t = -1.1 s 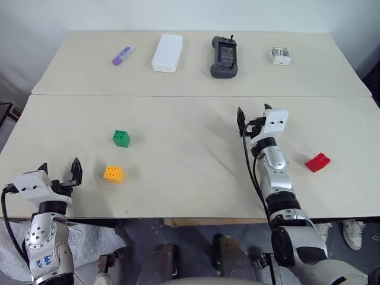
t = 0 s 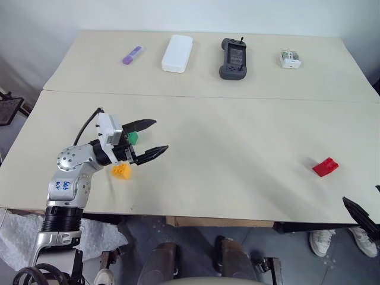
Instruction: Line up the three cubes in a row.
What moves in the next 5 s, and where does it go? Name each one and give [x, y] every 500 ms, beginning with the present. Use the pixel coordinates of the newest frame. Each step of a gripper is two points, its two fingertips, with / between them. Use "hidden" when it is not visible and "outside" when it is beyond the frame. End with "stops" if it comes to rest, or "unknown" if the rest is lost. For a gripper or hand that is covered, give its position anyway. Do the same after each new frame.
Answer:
red cube: [325, 167] [323, 165] [327, 167] [269, 146] [243, 145] [238, 148] [240, 148] [242, 149] stops
green cube: [130, 137] [127, 137] [130, 137] [126, 137] [125, 137] [121, 139] [123, 139] [126, 138] [124, 138] [132, 133] [174, 139]
orange cube: [121, 171] [120, 172] [122, 171] [118, 172] [117, 173] [113, 175] [115, 174] [118, 173] stops
left gripper: [157, 121]/[169, 146] [169, 132]/[177, 160] [169, 131]/[178, 160] [152, 138]/[162, 167] [139, 142]/[150, 170] [123, 136]/[138, 162] [64, 165]/[88, 178] [66, 157]/[91, 164] [100, 125]/[125, 129] [124, 125]/[141, 130] [173, 131]/[179, 141]
right gripper: [343, 197]/[376, 186] [329, 170]/[350, 156] [308, 166]/[316, 157] [254, 152]/[255, 140] [230, 151]/[228, 134] [226, 150]/[222, 122] [245, 167]/[247, 138] [244, 167]/[250, 137] [237, 164]/[243, 134] [237, 165]/[244, 135] [261, 169]/[273, 143]

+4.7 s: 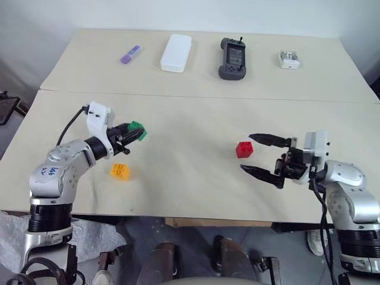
green cube: [137, 131] [198, 145] [203, 146] [207, 147] [202, 147] stops
orange cube: [120, 172] [119, 172] hidden hidden [120, 172] [123, 170] [122, 171] [125, 170] [159, 147] [165, 148] [170, 148]
left gripper: [131, 124]/[144, 129] [201, 135]/[203, 148] [207, 135]/[209, 151] [214, 134]/[216, 154] [152, 116]/[161, 142] [76, 173]/[98, 185] [100, 164]/[126, 171] [117, 173]/[131, 175] [153, 141]/[157, 154] [161, 141]/[163, 155] [165, 137]/[166, 155]
right gripper: [240, 165]/[248, 136] [275, 172]/[290, 147] [276, 178]/[291, 153] [276, 183]/[292, 159] [251, 175]/[260, 145] [225, 179]/[227, 144] [224, 184]/[226, 150] [224, 186]/[226, 151] [248, 182]/[255, 151] [256, 186]/[268, 156] [261, 187]/[276, 158]

